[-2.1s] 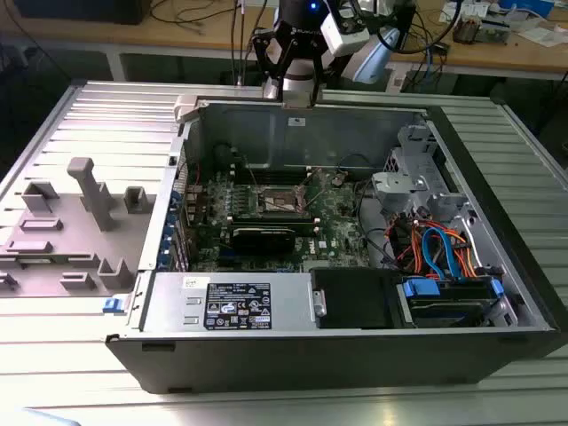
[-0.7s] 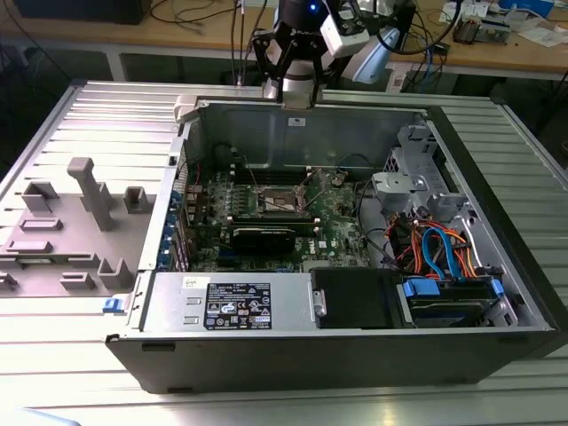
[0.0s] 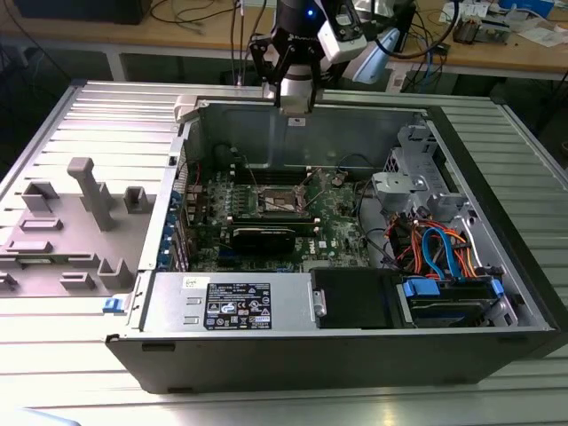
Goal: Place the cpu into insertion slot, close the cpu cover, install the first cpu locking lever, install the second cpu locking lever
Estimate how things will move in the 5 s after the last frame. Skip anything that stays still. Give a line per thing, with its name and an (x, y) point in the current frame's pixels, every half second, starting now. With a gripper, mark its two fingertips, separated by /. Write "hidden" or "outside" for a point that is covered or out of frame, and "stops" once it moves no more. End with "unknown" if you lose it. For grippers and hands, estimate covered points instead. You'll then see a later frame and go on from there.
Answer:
silver CPU chip: (295, 106) (294, 111) (292, 115) (291, 120) (289, 124) (287, 130) (287, 137) (286, 140) (285, 144) (284, 148) (283, 151)
gripper: (308, 108)/(279, 106) (308, 110)/(279, 108) (306, 118)/(278, 116) (305, 123)/(277, 122) (302, 127)/(274, 125) (301, 133)/(273, 132) (300, 140)/(273, 138) (300, 142)/(272, 141) (299, 147)/(272, 145) (298, 149)/(271, 148) (296, 155)/(270, 154)

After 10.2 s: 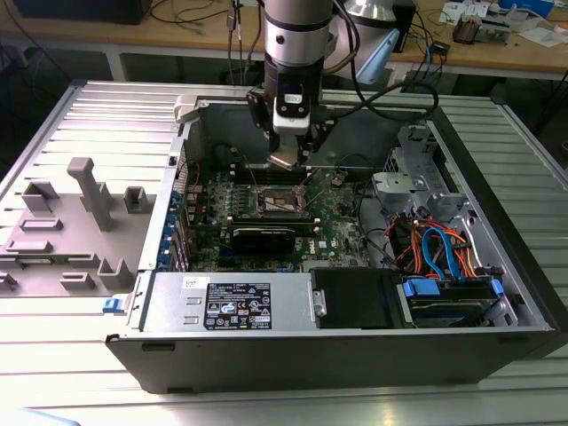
gripper: (300, 164)/(276, 153) (300, 165)/(278, 153) (299, 167)/(280, 153) (299, 168)/(282, 153) (299, 169)/(283, 153) (298, 170)/(285, 154) (298, 172)/(287, 154) (297, 173)/(288, 155) stops

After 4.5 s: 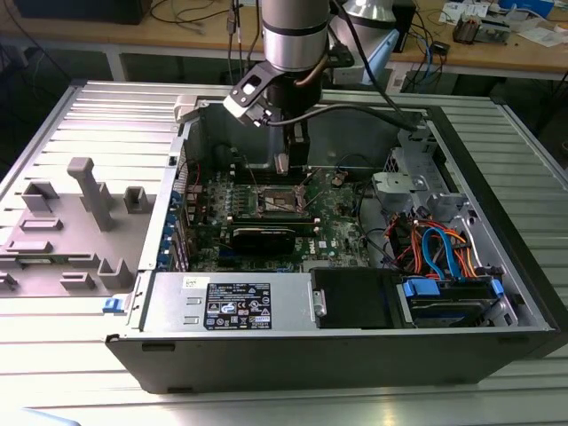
silver CPU chip: (288, 163) (288, 163) (287, 164) (287, 165) (285, 171) (285, 173) (285, 175) (284, 179) (284, 182) (284, 184) (284, 186)
gripper: (295, 176)/(292, 157) (295, 176)/(292, 157) (293, 176)/(290, 157) (292, 178)/(290, 159) (290, 183)/(288, 164) (290, 184)/(288, 165) (290, 188)/(287, 169) (290, 191)/(286, 173) (289, 194)/(286, 175) stops

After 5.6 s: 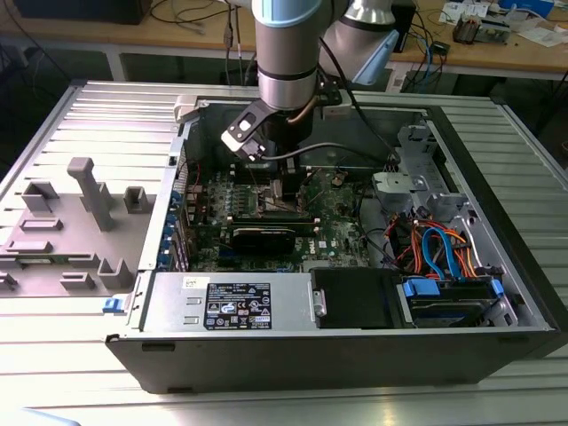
gripper: (289, 201)/(286, 182) (288, 200)/(286, 182) (288, 203)/(286, 185) (286, 206)/(284, 188) (286, 206)/(284, 188) (284, 207)/(282, 189) stops

